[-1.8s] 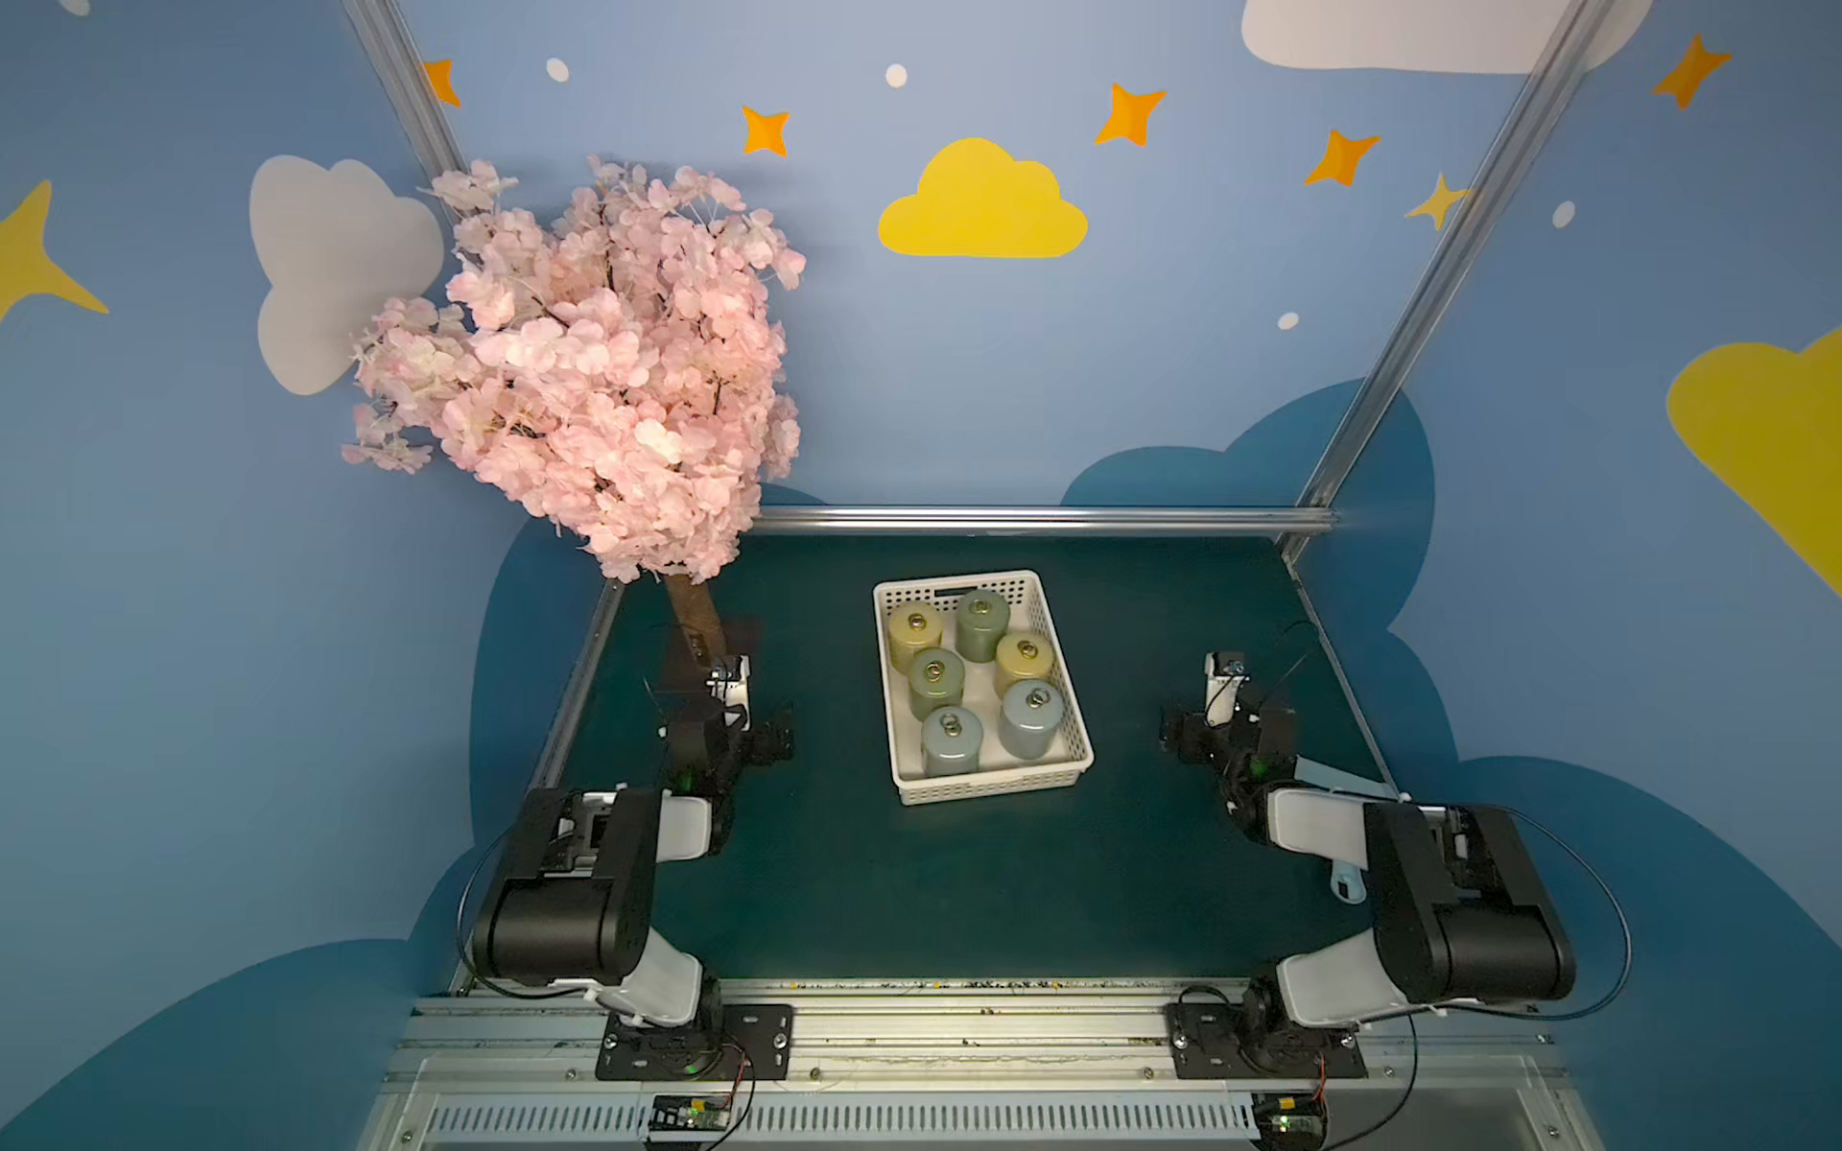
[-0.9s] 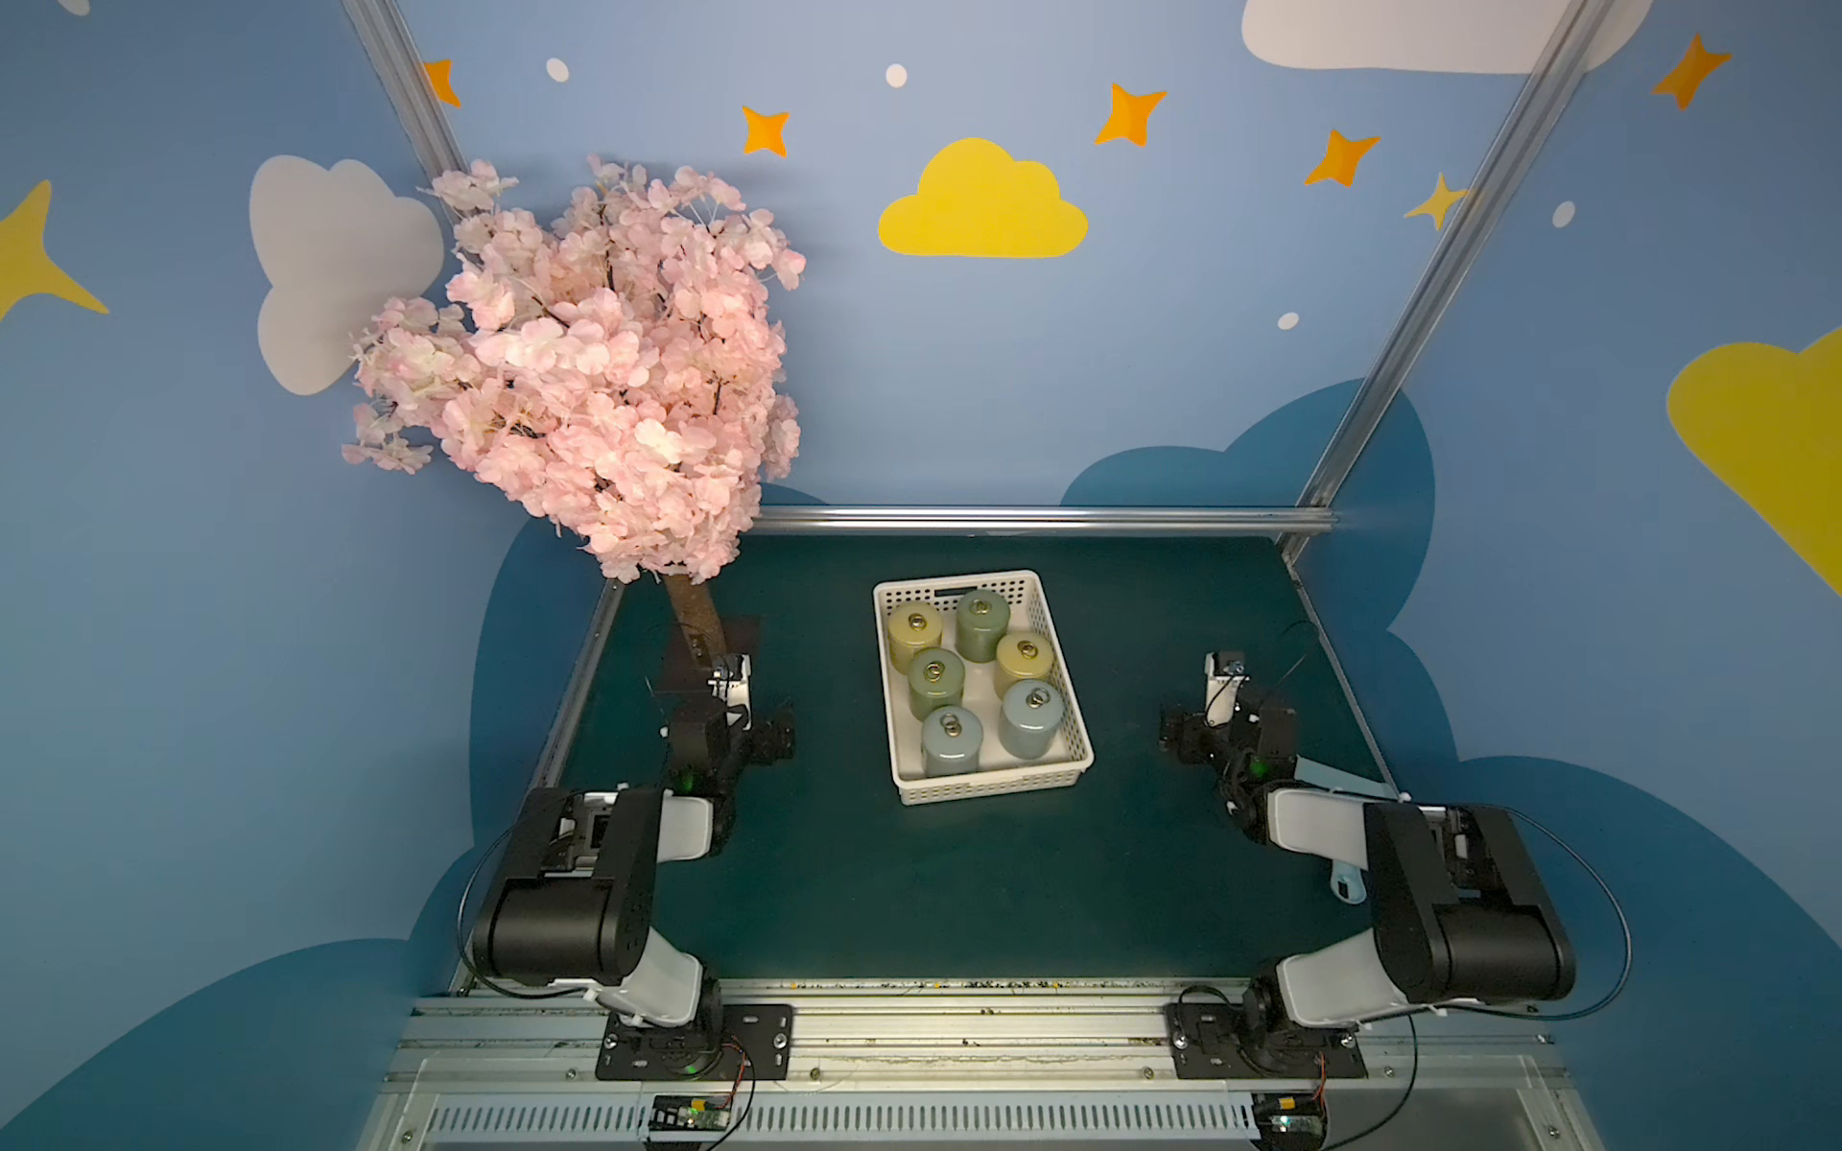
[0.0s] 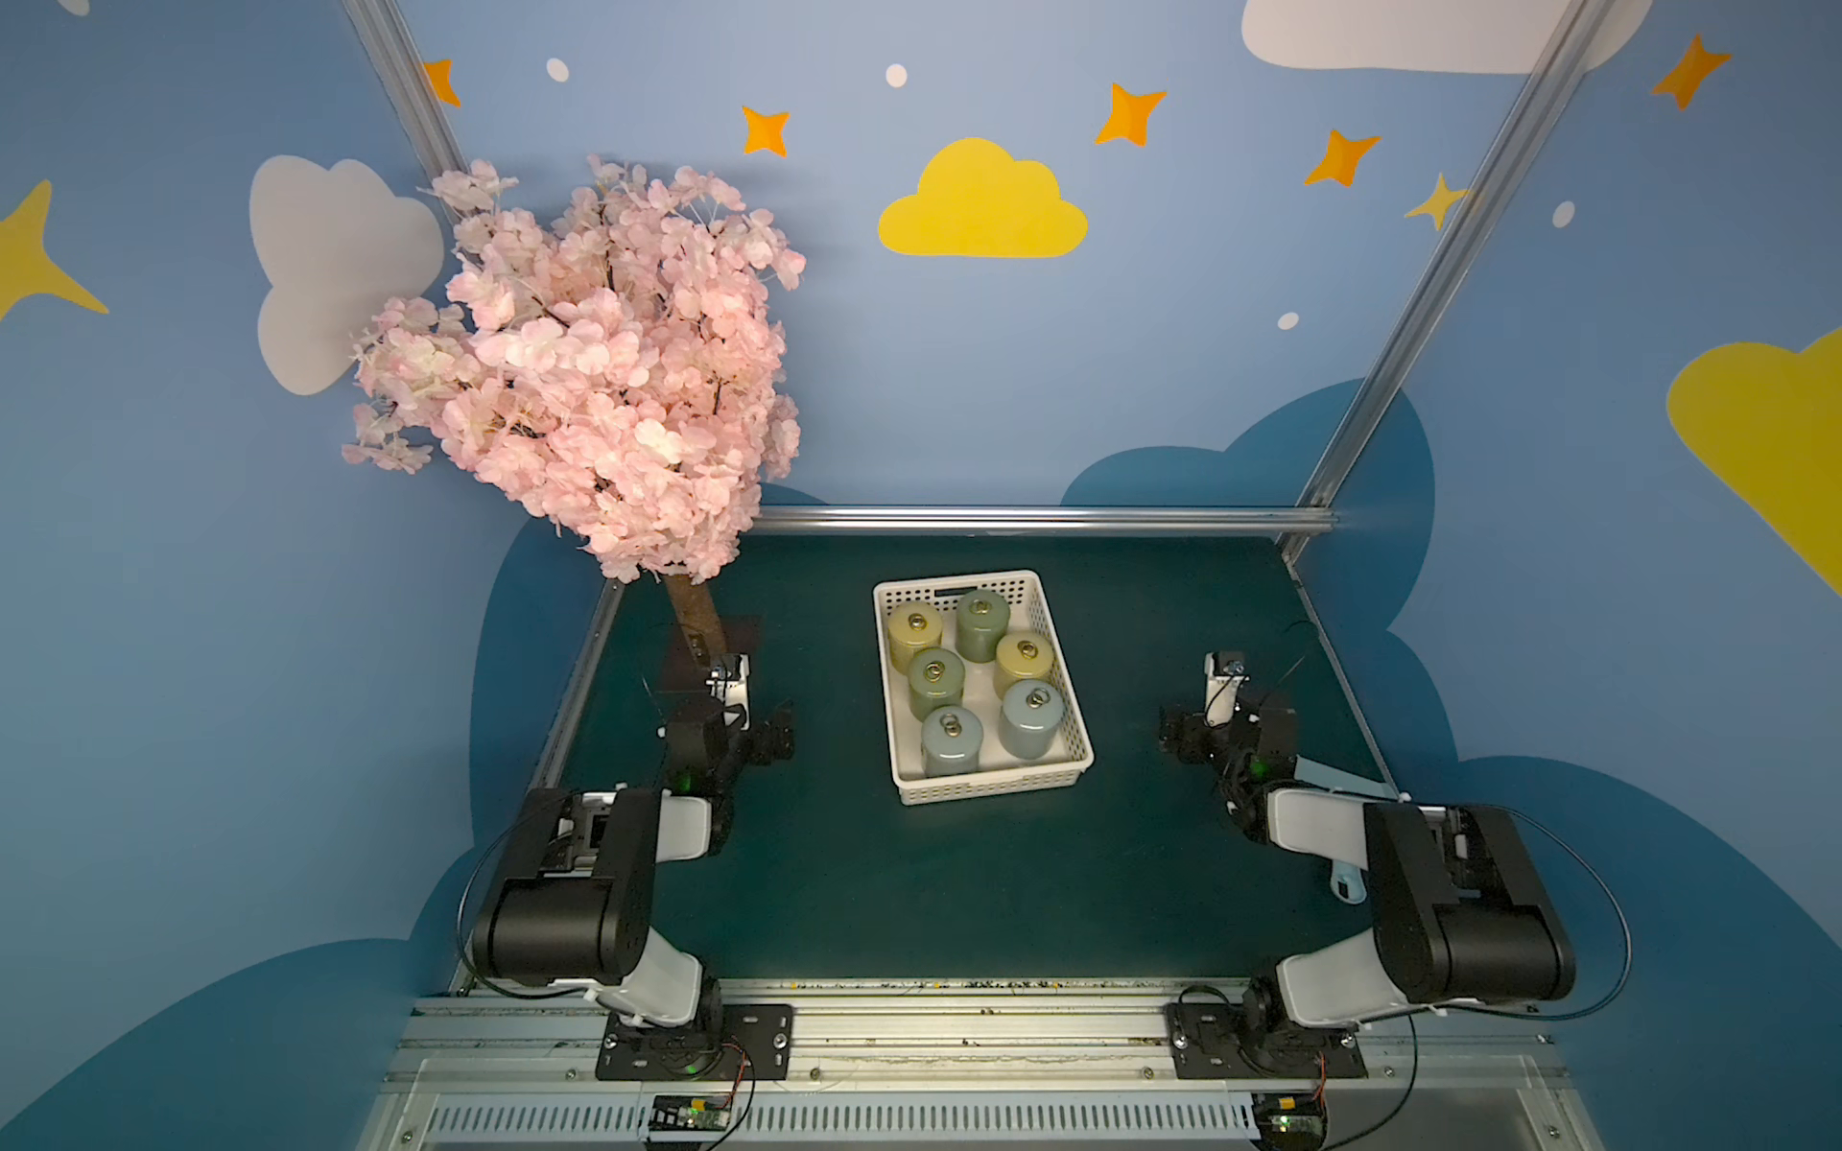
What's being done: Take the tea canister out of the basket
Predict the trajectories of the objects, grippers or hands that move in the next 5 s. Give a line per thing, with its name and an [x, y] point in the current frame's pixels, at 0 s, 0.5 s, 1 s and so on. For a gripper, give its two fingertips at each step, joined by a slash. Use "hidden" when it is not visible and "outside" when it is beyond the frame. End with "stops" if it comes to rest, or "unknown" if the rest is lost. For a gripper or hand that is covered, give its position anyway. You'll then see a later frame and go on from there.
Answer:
yellow tea canister: [915, 636] [915, 636] [915, 636] [915, 636] [915, 636] [915, 636] [915, 636] [908, 639] [902, 647] [905, 660] [912, 675]
blue tea canister: [1033, 719] [1033, 719] [1033, 719] [1033, 719] [1033, 719] [1033, 719] [1033, 719] [1032, 711] [1036, 700] [1043, 691] [1050, 683]
blue tea canister: [953, 742] [953, 742] [953, 742] [953, 742] [953, 742] [953, 742] [953, 742] [958, 742] [970, 742] [991, 742] [1016, 742]
robot's left gripper: [726, 699]/[790, 703] [693, 661]/[763, 652] [716, 704]/[778, 684] [797, 739]/[854, 731] [832, 757]/[890, 758] [814, 772]/[873, 783] [809, 770]/[869, 782] [809, 771]/[869, 783] [813, 774]/[872, 784] [827, 750]/[888, 757] [846, 703]/[907, 704]
robot's right gripper: [1164, 706]/[1230, 704] [1199, 655]/[1271, 664] [1168, 687]/[1235, 702] [1102, 731]/[1165, 755] [1057, 759]/[1117, 790] [1024, 744]/[1080, 779] [1023, 753]/[1063, 781] [1045, 757]/[1064, 773] [1068, 739]/[1075, 747] [1097, 730]/[1105, 736] [1120, 714]/[1129, 719]

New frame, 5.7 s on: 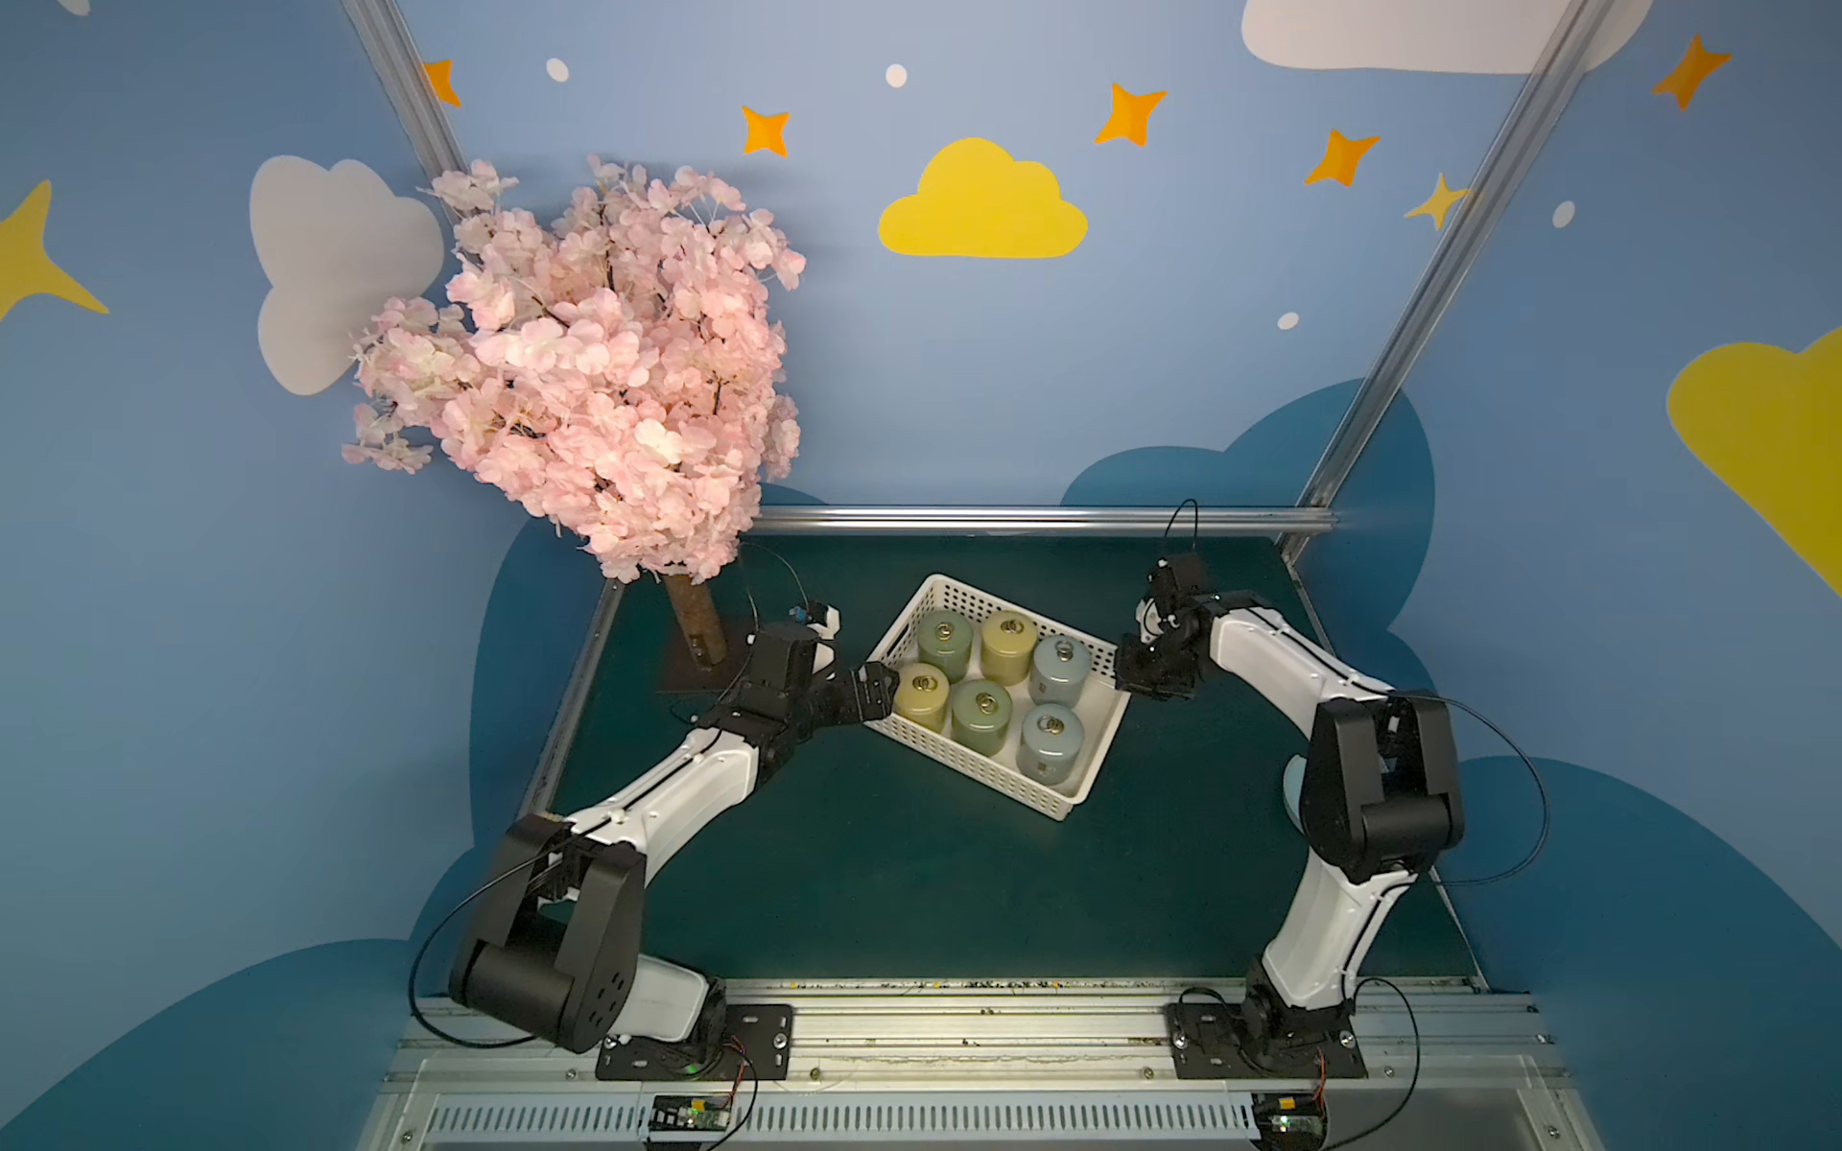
green tea canister: [947, 642] [931, 649] [917, 657] [907, 665] [907, 665] [907, 665] hidden hidden hidden hidden hidden
yellow tea canister: [1007, 645] [991, 643] [975, 639] stops
blue tea canister: [1059, 670] [1047, 658] [1032, 647] [1019, 639] stops
blue tea canister: [1050, 742] [1054, 726] [1056, 713] stops
robot's left gripper: [838, 685]/[897, 678] [847, 700]/[903, 693] [850, 714]/[908, 711] [858, 713]/[919, 715] [873, 695]/[937, 707] [883, 695]/[947, 714] [886, 703]/[949, 724] stops
robot's right gripper: [1118, 685]/[1127, 687] [1104, 656]/[1111, 657] [1087, 636]/[1093, 636] [1073, 625]/[1078, 625] [1065, 618]/[1093, 619] [1082, 642]/[1140, 646] [1111, 689]/[1171, 685] stops

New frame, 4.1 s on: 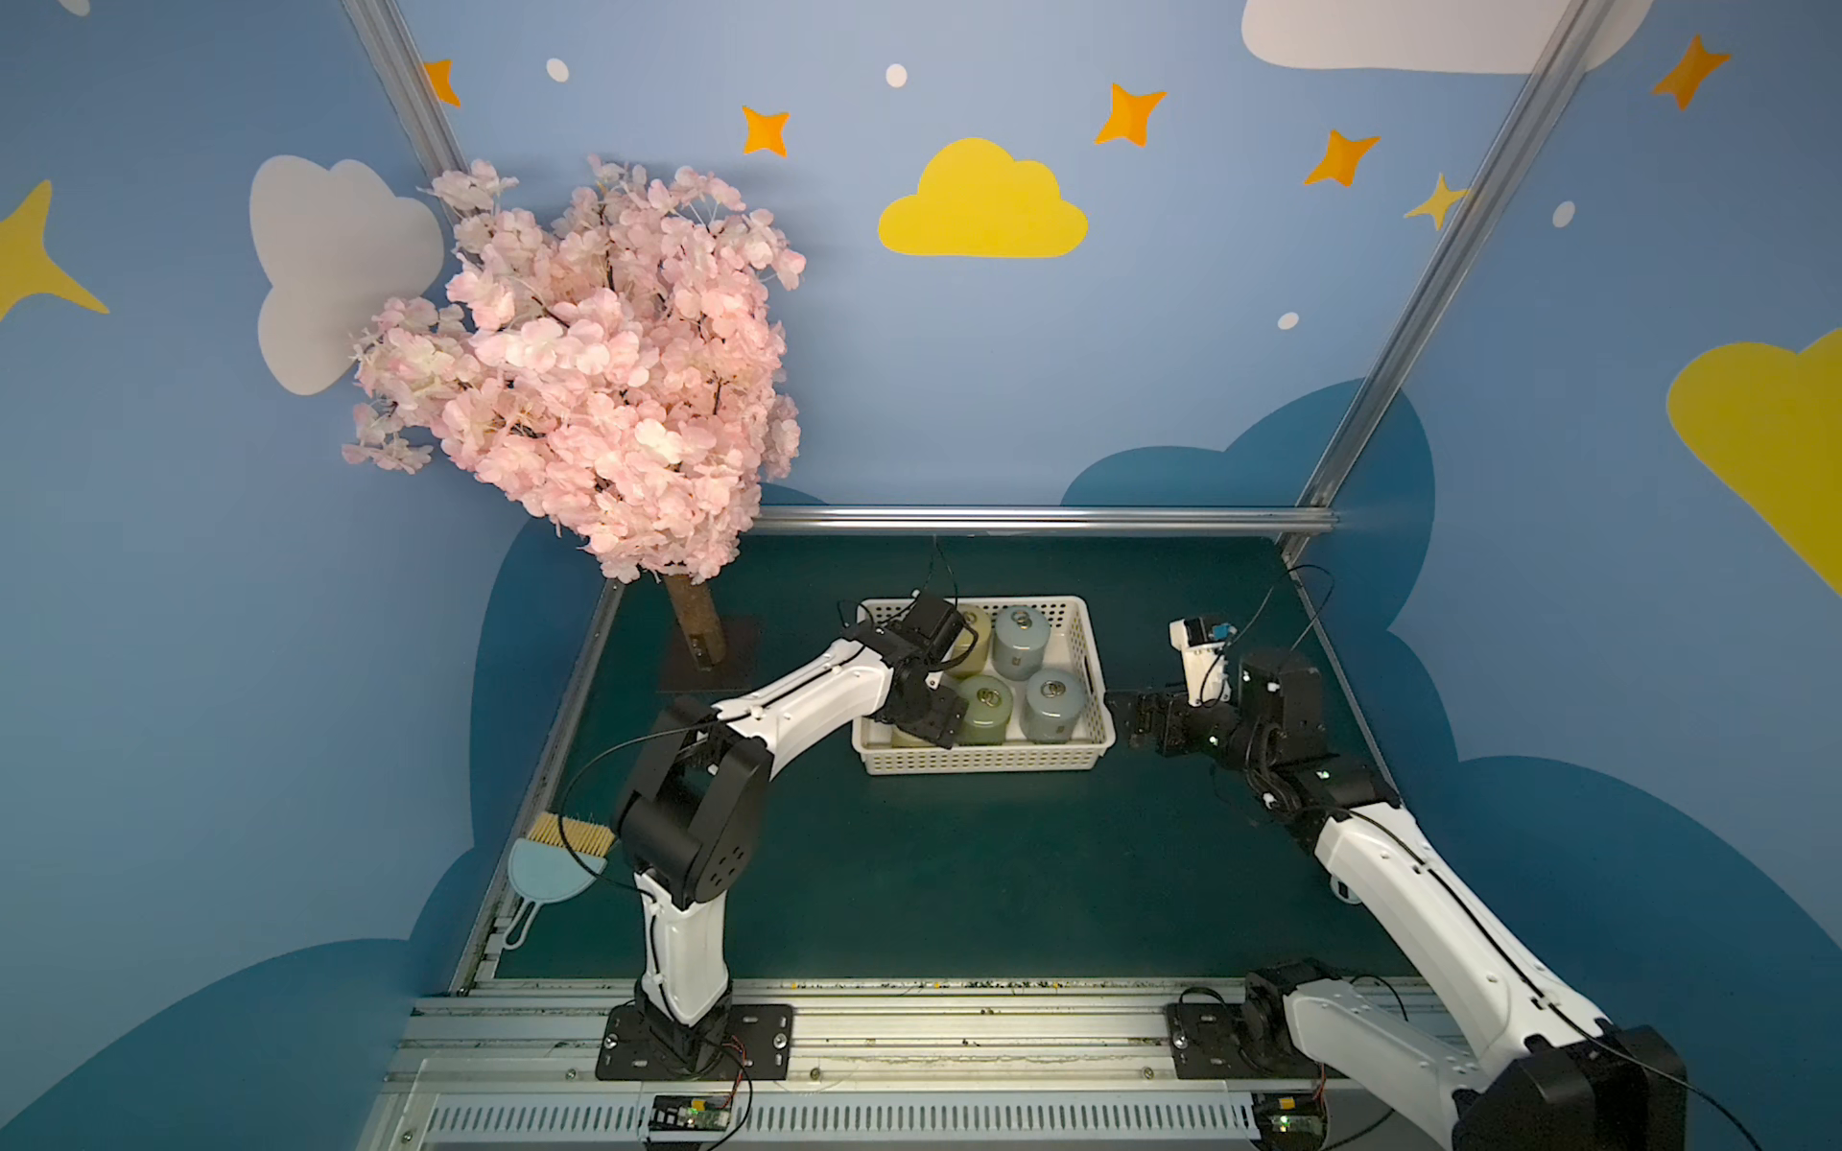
yellow tea canister: [921, 719] [921, 719] [922, 718] [925, 713] [934, 736] [954, 798] [973, 860] [987, 895] [987, 918] stops
robot's left gripper: [894, 709]/[948, 731] [897, 709]/[946, 729] [893, 707]/[943, 728] [895, 680]/[947, 702] [905, 693]/[960, 722] [923, 753]/[976, 795] [955, 813]/[1003, 865] [973, 845]/[1021, 899] [970, 875]/[1017, 929] [969, 891]/[1016, 943] [966, 894]/[1015, 945]

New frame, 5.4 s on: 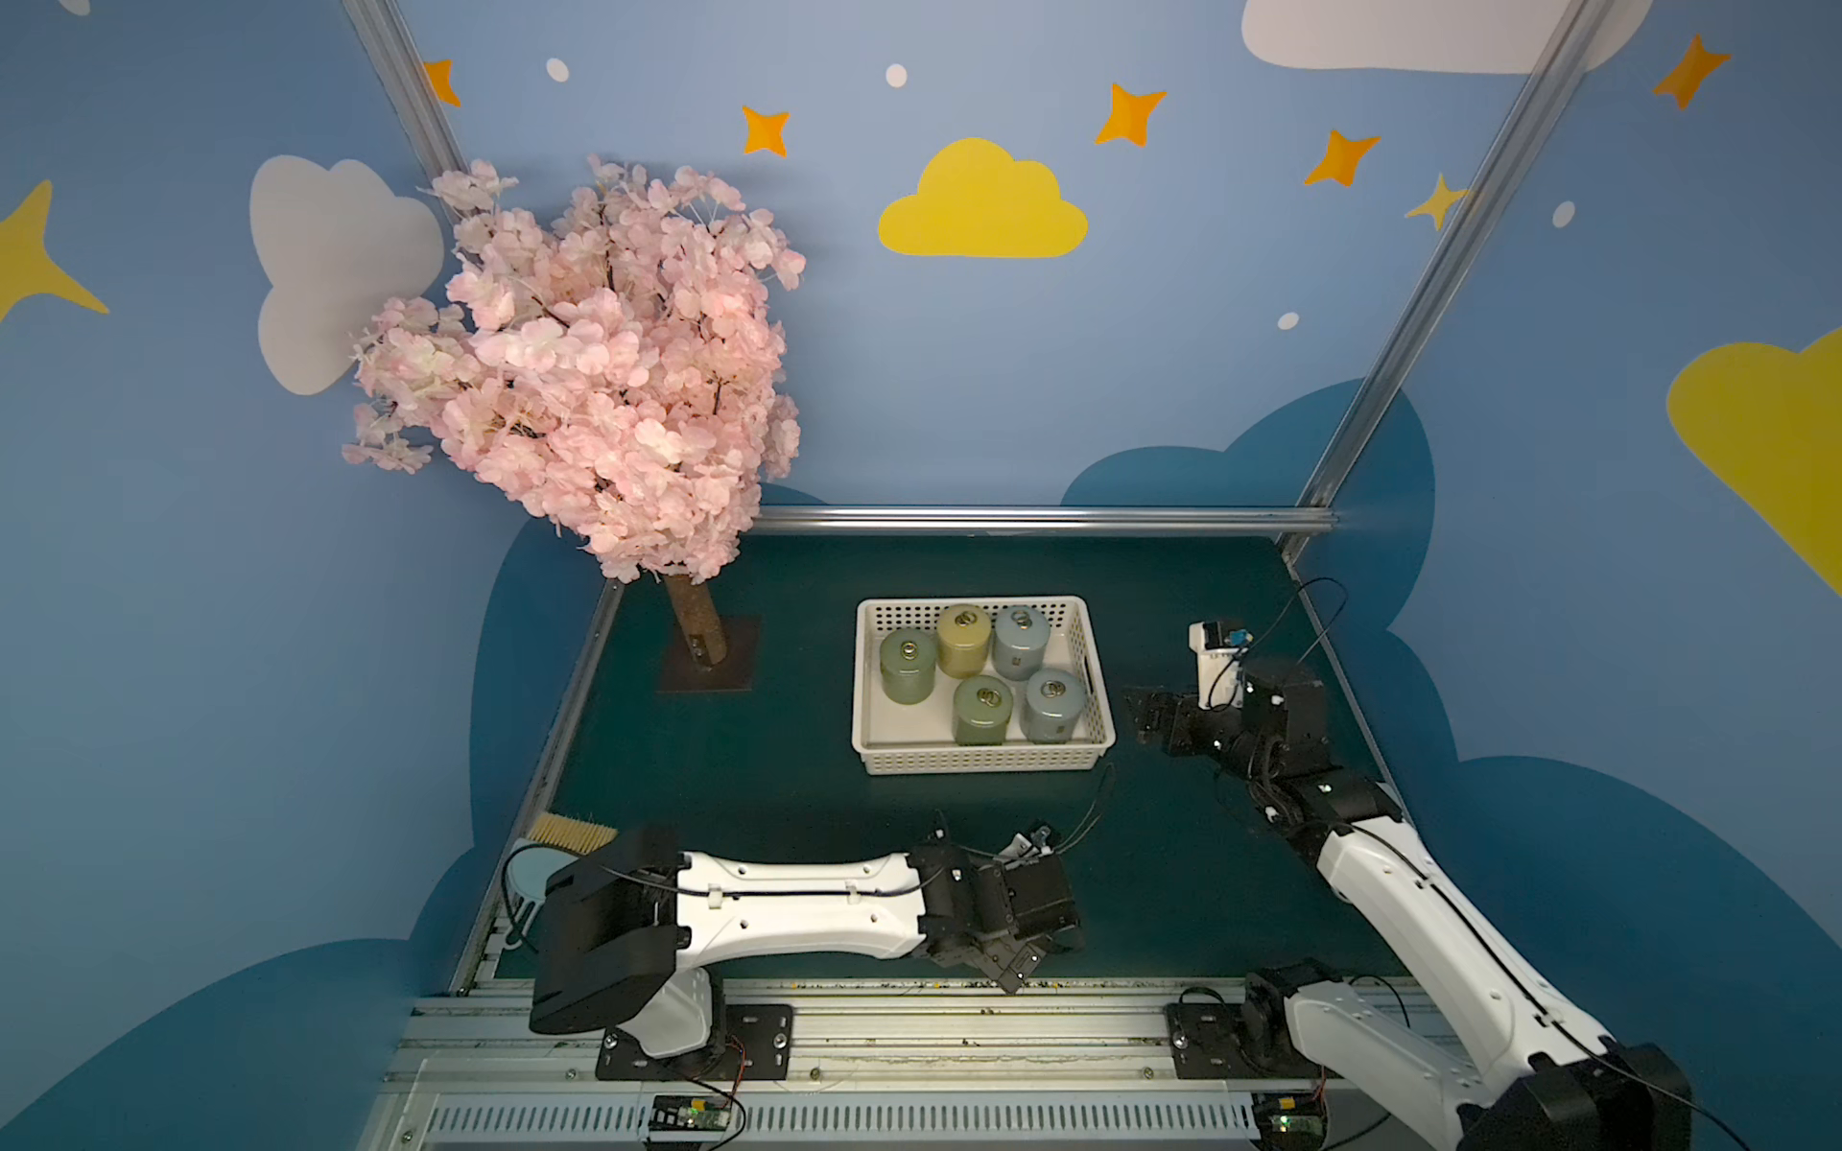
robot's left gripper: [958, 883]/[1020, 943] [931, 816]/[1001, 864] [837, 765]/[911, 793] [810, 775]/[882, 808] stops
robot's right gripper: [1124, 691]/[1187, 687] [1107, 702]/[1165, 692] [1070, 720]/[1126, 703] [1055, 713]/[1112, 693] [1039, 699]/[1095, 676] [1028, 708]/[1081, 684] [1028, 712]/[1074, 691] [1027, 710]/[1072, 689] [1034, 700]/[1081, 678] [1040, 693]/[1090, 669] [1047, 724]/[1098, 697]

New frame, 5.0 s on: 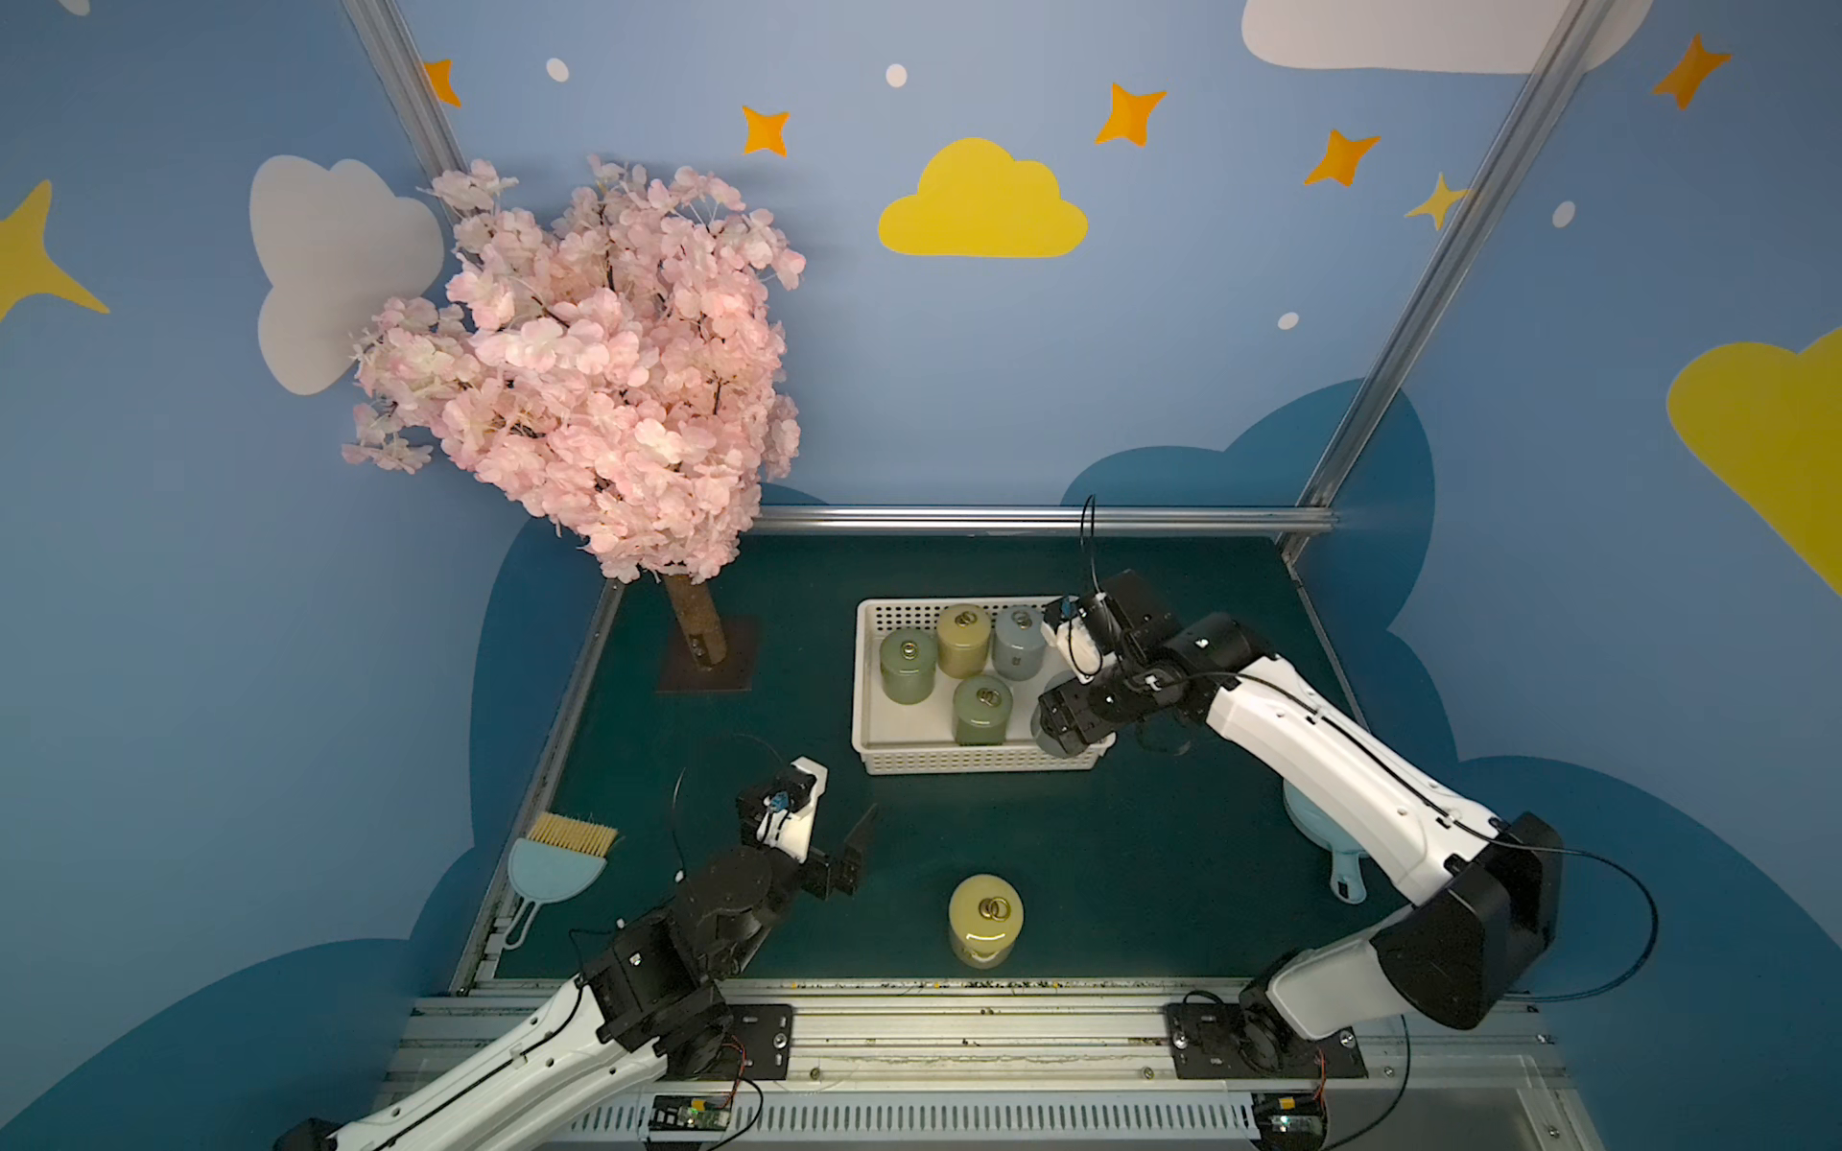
blue tea canister: [1062, 722] [1068, 778] [1072, 835] [1074, 879] [1068, 909] stops
robot's left gripper: [805, 772]/[876, 809] [805, 772]/[876, 809] [804, 772]/[876, 809] [804, 772]/[876, 809] [804, 772]/[875, 809] [804, 772]/[875, 809] [804, 773]/[875, 810] [804, 773]/[875, 810] [810, 775]/[880, 814] [839, 748]/[910, 788] [891, 720]/[962, 758]
robot's right gripper: [1047, 724]/[1098, 697] [1051, 777]/[1103, 748] [1054, 835]/[1107, 805] [1053, 885]/[1109, 856] [1046, 912]/[1103, 885] [1042, 927]/[1099, 901] [1042, 932]/[1101, 907] [1034, 932]/[1103, 904] [1044, 910]/[1115, 884] [1073, 834]/[1146, 815] [1089, 802]/[1158, 782]

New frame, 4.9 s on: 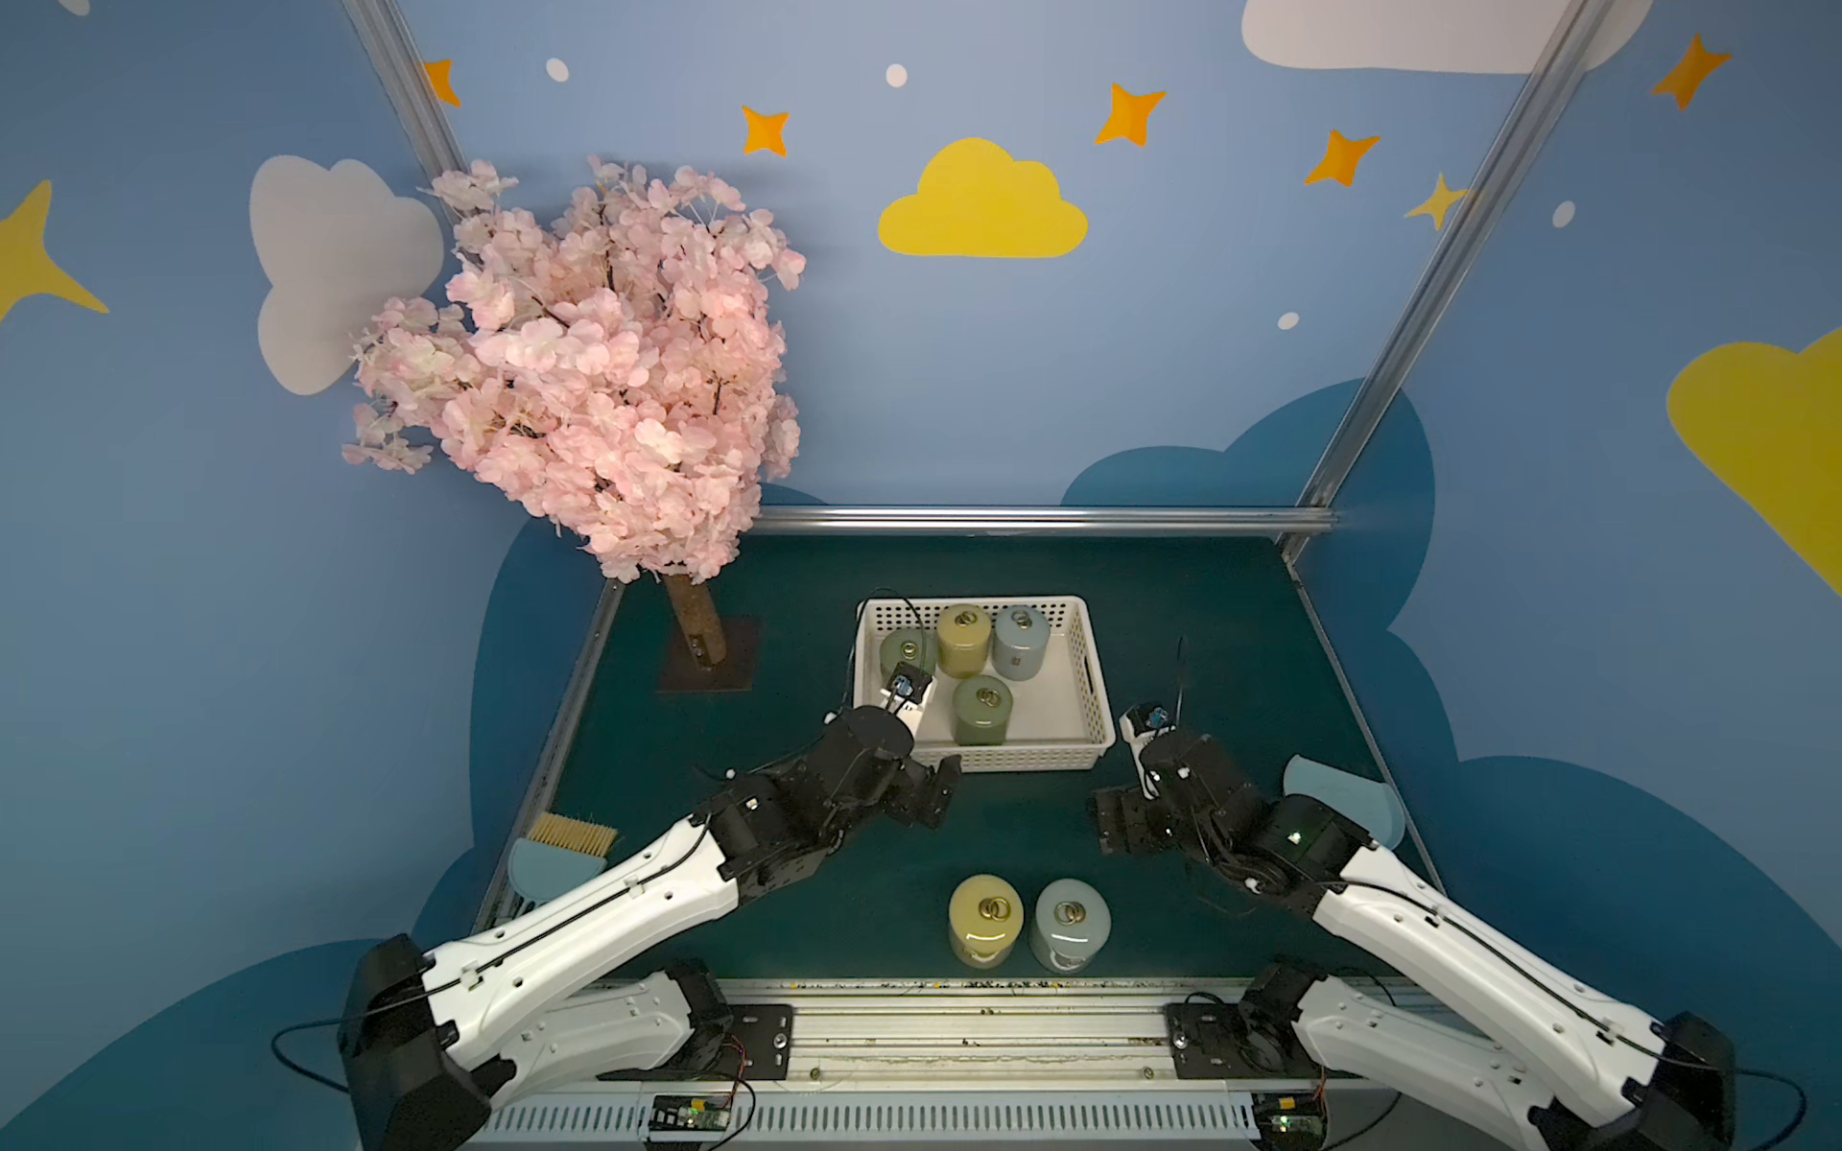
green tea canister: [981, 711] [981, 711] hidden [981, 711] [981, 711] [981, 711] [981, 711] [981, 703] [978, 693] [969, 707] [951, 753]
robot's left gripper: [884, 723]/[956, 760] [929, 702]/[998, 739] [938, 688]/[1003, 722] [955, 686]/[1016, 718] [949, 686]/[1008, 716] [956, 693]/[1007, 720] [958, 694]/[1005, 720] [957, 682]/[1006, 708] [954, 667]/[1005, 694] [946, 670]/[1000, 701] [922, 721]/[978, 755]

